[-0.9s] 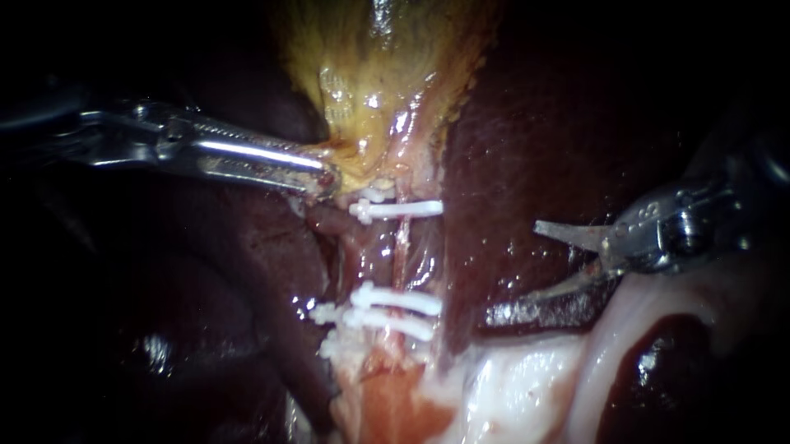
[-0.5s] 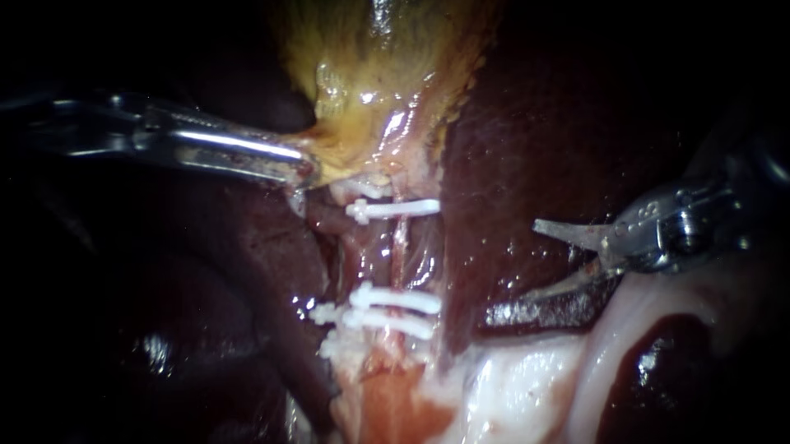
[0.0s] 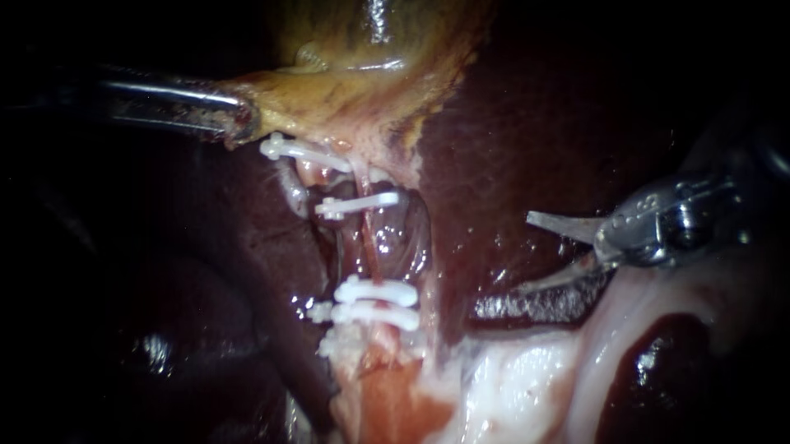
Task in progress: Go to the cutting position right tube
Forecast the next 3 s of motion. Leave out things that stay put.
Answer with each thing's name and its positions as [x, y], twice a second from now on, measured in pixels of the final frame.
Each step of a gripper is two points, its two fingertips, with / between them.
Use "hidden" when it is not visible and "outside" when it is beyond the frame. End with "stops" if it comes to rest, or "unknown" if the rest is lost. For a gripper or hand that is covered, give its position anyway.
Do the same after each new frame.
thin reddish tube: [372, 243] [373, 243] [373, 243] [373, 243] [374, 243] [359, 242] [343, 252]
white surgical clip: [355, 205] [358, 205] [359, 205] [360, 205] [360, 205] [345, 214] [328, 228]
white surgical clip: [375, 291] [375, 291] [375, 291] [376, 291] [376, 291] [367, 301] [353, 320]
white surgical clip: [375, 316] [375, 316] [375, 316] [376, 316] [376, 316] [368, 323] [355, 340]
right gripper: [527, 217]/[515, 290] [463, 194]/[442, 265] [409, 203]/[386, 269] [365, 211]/[341, 272] [335, 218]/[312, 272] [295, 227]/[282, 285] [263, 247]/[255, 310]

